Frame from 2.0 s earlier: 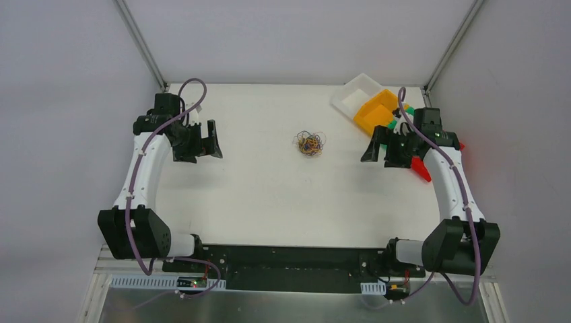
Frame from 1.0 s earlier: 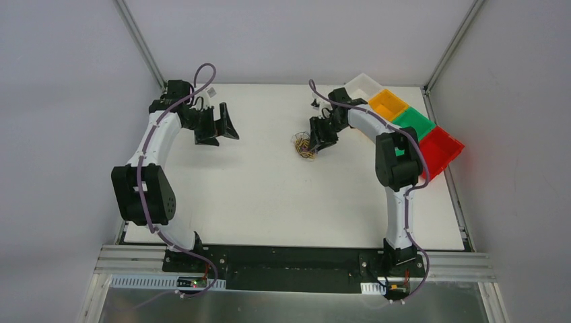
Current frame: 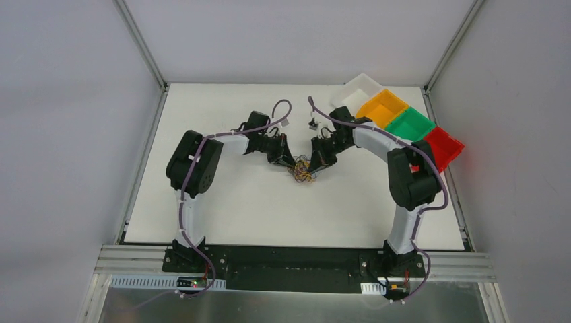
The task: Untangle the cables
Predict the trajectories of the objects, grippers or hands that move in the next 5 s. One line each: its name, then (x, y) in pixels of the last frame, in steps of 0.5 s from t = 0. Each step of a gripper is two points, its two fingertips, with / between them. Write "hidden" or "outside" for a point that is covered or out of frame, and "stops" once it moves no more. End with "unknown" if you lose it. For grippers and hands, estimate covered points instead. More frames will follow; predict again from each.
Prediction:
blue cable: (302, 170) (313, 168) (335, 177) (354, 172) (358, 175) (351, 189) (349, 190) (348, 191) (364, 162) (396, 104) (453, 81)
red cable: (302, 170) (309, 171) (289, 176) (288, 179) (284, 182) (284, 186) (284, 186) (284, 186) (283, 178) (282, 163) (290, 164)
yellow cable: (302, 170) (289, 165) (250, 168) (242, 169) (245, 170) (244, 171) (243, 171) (242, 172) (237, 172) (228, 170) (223, 172)
dark brown cable: (302, 168) (288, 161) (249, 173) (239, 174) (241, 173) (240, 171) (240, 172) (239, 173) (233, 173) (224, 173) (219, 174)
blue cable: (302, 169) (292, 165) (243, 179) (234, 180) (238, 180) (238, 178) (237, 179) (235, 180) (229, 180) (220, 180) (214, 181)
orange cable: (301, 170) (272, 163) (226, 171) (220, 173) (223, 175) (220, 177) (220, 177) (220, 177) (215, 177) (207, 176) (202, 177)
robot's left gripper: (296, 165)/(296, 165) (233, 153)/(233, 153) (183, 169)/(183, 169) (180, 173)/(181, 173) (210, 157)/(211, 156) (206, 158)/(219, 153) (232, 159)/(245, 159) (246, 175)/(257, 175) (235, 176)/(236, 176) (228, 177)/(228, 177) (221, 179)/(222, 179)
robot's right gripper: (309, 172)/(309, 172) (343, 172)/(343, 172) (378, 177)/(378, 177) (386, 174)/(386, 174) (374, 164)/(374, 164) (368, 173)/(379, 174) (350, 175)/(366, 175) (356, 181)/(363, 179) (395, 153)/(395, 153) (450, 77)/(450, 77) (492, 55)/(492, 55)

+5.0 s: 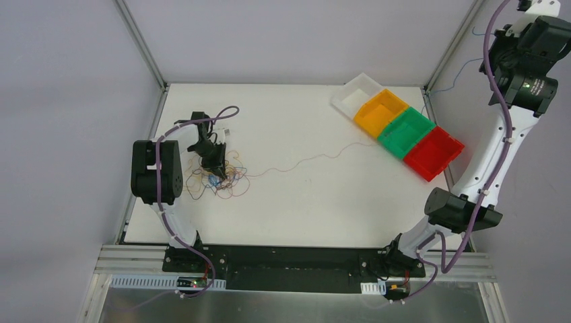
blue cable: (452, 81) (466, 73) (469, 69) (441, 56) (407, 48) (394, 50) (382, 53) (376, 55) (366, 81) (358, 98) (358, 101)
red cable: (290, 164) (290, 161) (250, 178) (255, 180) (280, 176) stops
yellow cable: (224, 171) (213, 175) (209, 176) (235, 172) (263, 164) stops
dark brown cable: (219, 174) (208, 178) (205, 178) (231, 174) (260, 167) stops
blue cable: (215, 181) (203, 185) (199, 185) (226, 179) (256, 171) stops
orange cable: (203, 177) (192, 181) (189, 181) (213, 178) (241, 170) stops
robot's left gripper: (221, 179)/(222, 179) (209, 184)/(209, 184) (203, 184)/(204, 184) (241, 173)/(242, 173) (263, 159)/(272, 162) (251, 144)/(271, 147) (242, 143)/(262, 144) (243, 144)/(262, 145) (242, 148)/(261, 149) (240, 151)/(260, 152) (232, 149)/(251, 148)
robot's right gripper: (491, 56)/(491, 56) (528, 39)/(528, 39) (525, 47)/(525, 47) (475, 37)/(475, 37) (422, 36)/(422, 36) (395, 42)/(395, 42) (395, 32)/(395, 32) (395, 29)/(395, 29) (378, 79)/(378, 79) (368, 92)/(373, 92) (363, 84)/(379, 85)

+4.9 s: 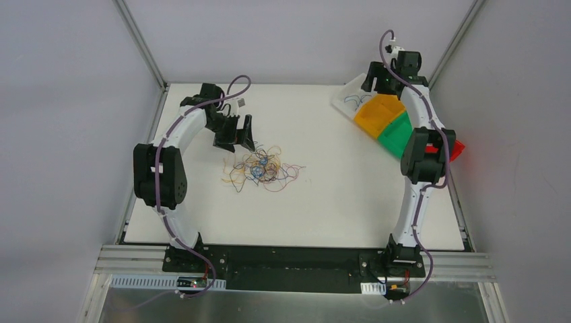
red cable: (281, 176) (281, 176) (281, 176) (298, 166) (341, 139) (385, 113) (394, 103) (387, 109) (382, 112) stops
yellow cable: (263, 163) (263, 163) (263, 163) (262, 163) (253, 161) (243, 160) (244, 158) (251, 156) (262, 154) (274, 153) (276, 153)
dark brown cable: (260, 165) (260, 165) (260, 165) (260, 163) (253, 160) (245, 157) (246, 155) (251, 154) (261, 152) (272, 152) (274, 152)
blue cable: (259, 170) (259, 170) (259, 170) (258, 169) (250, 167) (242, 165) (243, 164) (249, 162) (260, 161) (272, 161) (274, 161)
orange cable: (242, 170) (242, 170) (242, 170) (241, 170) (232, 170) (222, 170) (224, 169) (233, 168) (246, 168) (260, 170) (261, 170)
robot's left gripper: (234, 150)/(254, 150) (226, 167)/(244, 164) (235, 174)/(245, 170) (252, 169)/(265, 166) (239, 170)/(239, 169) (214, 176)/(215, 176) (224, 172)/(224, 172) (230, 171)/(231, 171) (245, 172)/(245, 172) (262, 176)/(262, 176) (263, 178)/(263, 178)
robot's right gripper: (362, 87)/(378, 89) (326, 126)/(340, 126) (290, 171)/(302, 169) (295, 175)/(295, 175) (342, 157)/(342, 157) (403, 119)/(403, 119) (414, 86)/(414, 86) (408, 88)/(408, 88) (388, 99)/(399, 100) (324, 143)/(334, 143) (281, 150)/(292, 150)

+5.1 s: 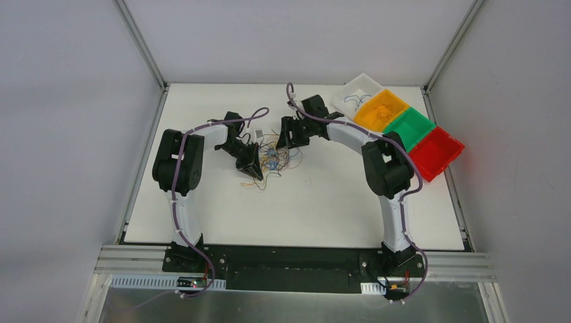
yellow cable: (276, 153) (286, 151) (320, 131) (343, 111) (354, 99) (354, 93) (336, 112) (325, 126) (365, 115) (405, 104) (413, 114)
dark brown cable: (274, 152) (278, 151) (295, 143) (311, 133) (308, 134) (304, 132) (293, 139) (283, 146) (276, 149) (269, 153) (279, 150)
blue cable: (274, 161) (273, 163) (277, 158) (279, 152) (266, 161) (261, 164) stops
orange cable: (261, 170) (250, 170) (232, 173) (220, 174) (211, 174) stops
robot's left gripper: (262, 178)/(263, 178) (252, 179)/(252, 179) (221, 184)/(222, 184) (208, 186)/(209, 186) (194, 186)/(194, 185) (198, 163)/(212, 158) (260, 116)/(273, 125) (305, 119)/(311, 130) (280, 132)/(281, 133) (269, 150)/(269, 150) (271, 148)/(271, 148)
robot's right gripper: (277, 147)/(287, 147) (292, 150)/(292, 150) (352, 118)/(352, 118) (378, 88)/(378, 88) (391, 77)/(391, 77) (360, 85)/(360, 85) (332, 101)/(332, 101) (328, 110)/(328, 110) (389, 86)/(389, 86) (425, 87)/(425, 87) (428, 111)/(428, 111)

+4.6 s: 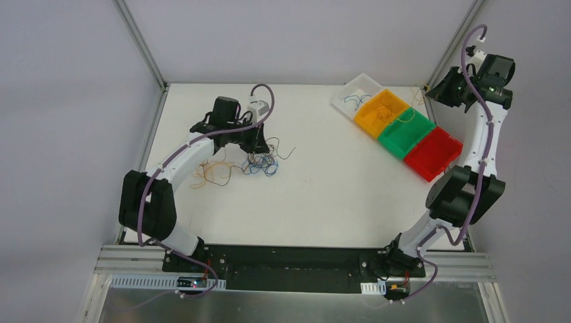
yellow cable: (410, 105) (413, 117) (416, 129) stops
dark brown cable: (269, 154) (284, 148) (299, 142) (287, 159) (279, 164) (279, 164) (291, 156) (324, 132) (357, 108) (402, 88) (472, 77)
blue cable: (260, 166) (260, 165) (260, 164) (263, 168) (264, 170) (264, 170) (265, 167) (268, 160) (272, 154) (271, 154) (263, 168)
orange cable: (212, 172) (213, 172) (214, 171) (213, 172) (211, 172) (211, 172) (210, 173) (207, 173) (204, 174) (201, 175) (197, 176)
robot's left gripper: (269, 150)/(270, 150) (272, 147)/(273, 147) (318, 128)/(318, 128) (264, 156)/(275, 157) (247, 163)/(257, 161) (248, 166)/(257, 164) (240, 169)/(241, 169) (221, 173)/(221, 172) (217, 173)/(218, 173) (206, 175)/(207, 174) (204, 174)/(205, 174)
robot's right gripper: (428, 95)/(428, 95) (422, 113)/(430, 114) (382, 111)/(397, 114) (349, 133)/(363, 133) (293, 166)/(300, 163) (285, 170)/(289, 168) (304, 161)/(304, 161) (395, 91)/(395, 91) (449, 56)/(449, 56) (505, 34)/(505, 34) (526, 27)/(526, 27)

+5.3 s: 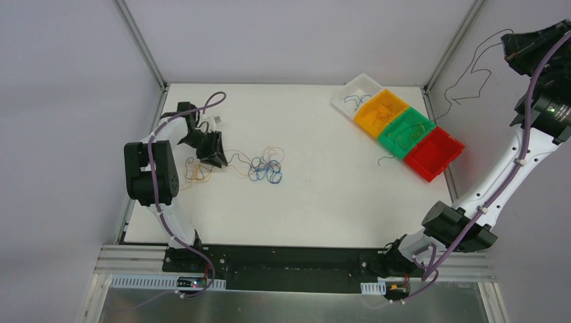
dark brown cable: (455, 94) (469, 91) (497, 89) (487, 99) (476, 108) (461, 124) (450, 137) (441, 147) (438, 150) (434, 153) (433, 154)
robot's left gripper: (222, 166)/(227, 165) (247, 164)/(255, 165) (249, 163)/(257, 163) (250, 166)/(258, 166) (248, 170)/(257, 170) (248, 168)/(256, 168) (247, 164)/(256, 165) (245, 165)/(253, 165) stops
robot's right gripper: (507, 36)/(507, 36) (502, 47)/(502, 47) (538, 43)/(538, 43) (562, 31)/(562, 31) (522, 67)/(522, 67) (478, 102)/(478, 102) (459, 114)/(459, 114) (442, 136)/(442, 136) (427, 145)/(433, 147) (450, 143)/(463, 148) (461, 160)/(473, 163)

